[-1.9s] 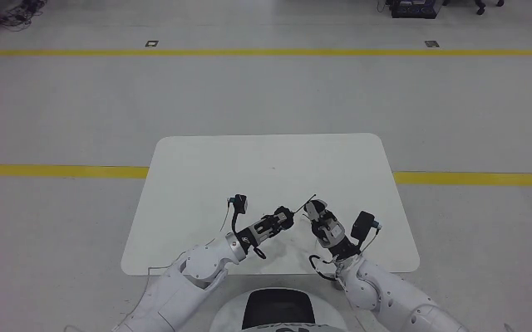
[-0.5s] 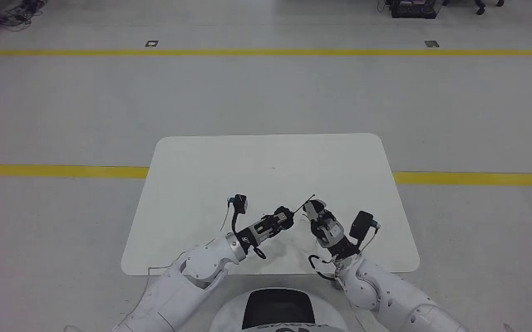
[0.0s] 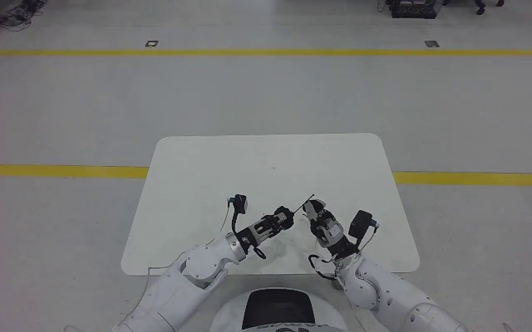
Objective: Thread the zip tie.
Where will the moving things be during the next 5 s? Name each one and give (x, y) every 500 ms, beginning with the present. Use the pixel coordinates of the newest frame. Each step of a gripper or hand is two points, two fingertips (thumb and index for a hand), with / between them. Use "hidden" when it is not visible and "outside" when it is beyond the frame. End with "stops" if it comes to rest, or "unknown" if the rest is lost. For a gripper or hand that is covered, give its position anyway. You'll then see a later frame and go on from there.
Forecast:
black zip tie: (302, 206) (303, 207) (304, 206) (301, 206) (299, 207) (298, 207) (298, 208) (300, 208) (299, 209) (289, 207) (281, 203)
hand on the left: (289, 216)/(293, 214) (289, 216)/(293, 214) (289, 216)/(293, 214) (289, 216)/(293, 214) (289, 216)/(293, 214) (289, 216)/(293, 214) (289, 216)/(293, 214) (289, 216)/(293, 214) (289, 216)/(293, 214) (281, 213)/(286, 211) (273, 209)/(278, 208)
hand on the right: (306, 204)/(309, 202) (308, 204)/(312, 202) (310, 204)/(313, 201) (305, 205)/(309, 202) (302, 207)/(305, 204) (300, 209)/(303, 205) (299, 210)/(303, 207) (302, 211)/(305, 207) (301, 221)/(314, 209) (299, 225)/(315, 212) (299, 218)/(313, 211)
robot's left gripper: (291, 212)/(291, 212) (291, 212)/(291, 212) (291, 212)/(291, 212) (291, 212)/(291, 212) (291, 212)/(291, 212) (291, 212)/(291, 212) (291, 212)/(291, 212) (291, 212)/(291, 212) (291, 212)/(291, 212) (282, 209)/(282, 209) (278, 206)/(278, 206)
robot's right gripper: (306, 201)/(306, 201) (308, 201)/(308, 201) (310, 200)/(311, 200) (305, 201)/(306, 201) (302, 204)/(302, 203) (298, 206)/(299, 205) (298, 207)/(299, 206) (301, 208)/(301, 207) (299, 225)/(317, 205) (298, 227)/(316, 209) (299, 222)/(315, 209)

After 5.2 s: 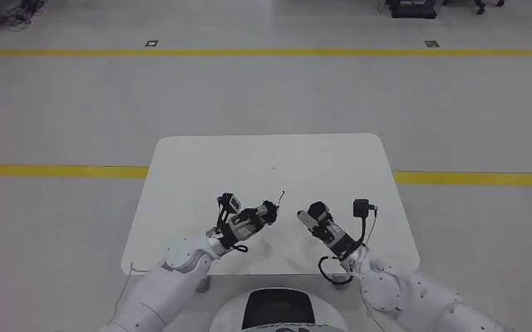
black zip tie: (279, 202) (275, 201) (276, 202) (281, 205) (287, 210) (292, 215) (295, 217) (295, 217) (295, 219) stops
hand on the left: (272, 208)/(277, 207) (268, 208)/(273, 206) (268, 209)/(274, 208) (273, 212)/(279, 211) (279, 216)/(284, 215) (284, 220)/(289, 220) (288, 222)/(293, 222) stops
hand on the right: (299, 213)/(313, 208) (306, 210)/(310, 217) (314, 213)/(309, 225) (320, 219)/(308, 232) (318, 218)/(305, 233) (316, 217)/(301, 233) (311, 218)/(298, 231) (303, 222)/(297, 227) (300, 224)/(298, 226) (302, 225)/(300, 224) (304, 225)/(303, 224)
robot's left gripper: (275, 206)/(275, 205) (270, 205)/(269, 205) (271, 206)/(270, 206) (282, 215)/(282, 215) (289, 219)/(289, 219) (290, 223)/(289, 222) stops
robot's right gripper: (299, 214)/(312, 206) (306, 203)/(311, 210) (323, 214)/(309, 232) (321, 220)/(304, 241) (327, 215)/(302, 243) (327, 213)/(297, 243) (311, 218)/(294, 237) (305, 221)/(294, 234) (301, 225)/(297, 230) (299, 227)/(299, 227) (301, 226)/(301, 227)

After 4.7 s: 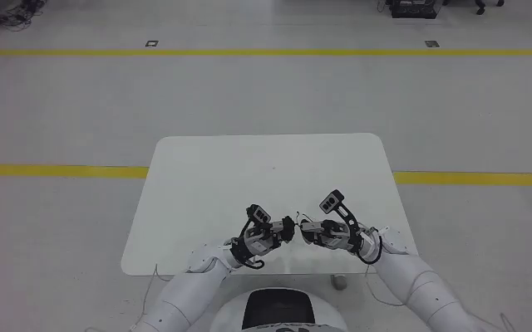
hand on the right: (303, 225)/(301, 224) (305, 225)/(304, 223) (308, 225)/(307, 223) stops

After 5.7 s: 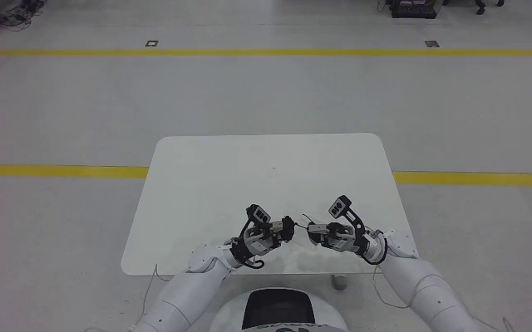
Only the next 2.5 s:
black zip tie: (305, 227) (302, 229) (299, 230) (295, 232) (285, 232) (275, 232)
hand on the left: (288, 224)/(293, 223) (288, 224)/(293, 223) (288, 224)/(293, 223) (286, 224)/(291, 223) (274, 222)/(279, 221) (262, 221)/(268, 219)
hand on the right: (309, 228)/(308, 227) (312, 227)/(311, 225) (314, 225)/(314, 223) (319, 222)/(318, 221) (334, 210)/(325, 215) (349, 197)/(332, 210)
robot's left gripper: (294, 223)/(293, 222) (294, 223)/(293, 222) (294, 223)/(293, 222) (294, 223)/(293, 222) (289, 223)/(289, 222) (267, 220)/(267, 219)
robot's right gripper: (306, 229)/(306, 229) (305, 229)/(305, 230) (302, 233)/(301, 234) (319, 219)/(319, 220) (334, 202)/(317, 222) (354, 194)/(329, 211)

